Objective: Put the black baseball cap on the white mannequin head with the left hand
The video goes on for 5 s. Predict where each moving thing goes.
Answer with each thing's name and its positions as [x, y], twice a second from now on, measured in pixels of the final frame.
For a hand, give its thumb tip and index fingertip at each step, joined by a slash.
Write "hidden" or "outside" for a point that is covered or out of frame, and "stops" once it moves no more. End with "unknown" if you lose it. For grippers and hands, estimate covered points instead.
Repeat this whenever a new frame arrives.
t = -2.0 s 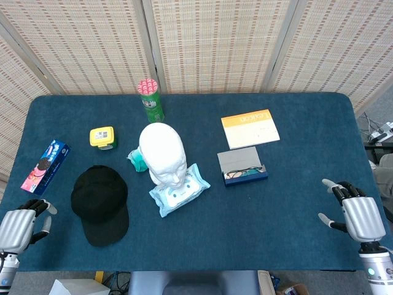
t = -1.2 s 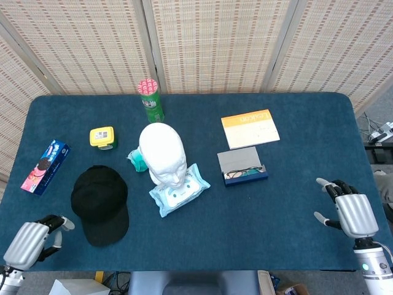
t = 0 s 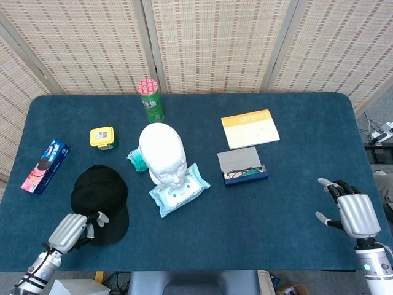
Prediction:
black baseball cap: [100, 205] [91, 190] [87, 182] [86, 181] [86, 181] [86, 181] [86, 181] [86, 181] [85, 180] [84, 174] [81, 169]
left robot hand: [90, 225]/[107, 222] [80, 206]/[96, 202] [74, 202]/[87, 197] [84, 222]/[89, 205] [93, 228]/[94, 208] [95, 224]/[95, 208] [95, 222]/[93, 207] [93, 220]/[91, 207] [92, 216]/[89, 204] [90, 209]/[86, 198] [85, 202]/[80, 194]

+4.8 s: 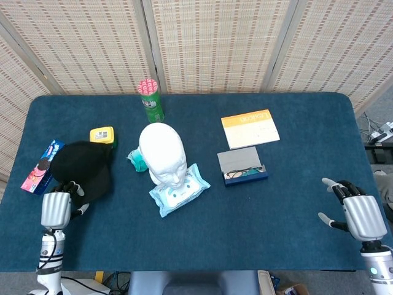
black baseball cap: [82, 171] [80, 167] [81, 166] [81, 164] [80, 163] [82, 156] [85, 143] [92, 128] [110, 119] [135, 120] [157, 133]
left robot hand: [88, 205]/[83, 195] [82, 199]/[77, 192] [80, 197]/[77, 191] [77, 195]/[75, 190] [72, 191]/[70, 187] [68, 183]/[66, 179] [70, 171]/[68, 167] [79, 157]/[76, 153] [97, 148]/[94, 143] [124, 150]/[122, 144] [148, 167]/[148, 161]

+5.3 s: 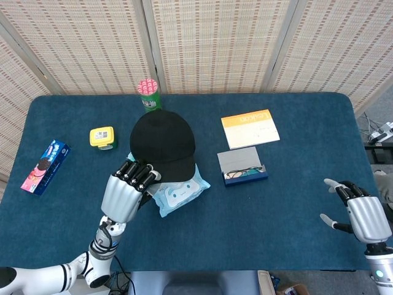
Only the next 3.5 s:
black baseball cap: [163, 146] [164, 157] [163, 163] stops
left robot hand: [158, 184]/[160, 178] [156, 195]/[158, 188] [155, 205]/[157, 198] [157, 205]/[163, 178] [146, 211]/[152, 181] [109, 216]/[110, 181] [77, 219]/[76, 208] [64, 227]/[63, 219]

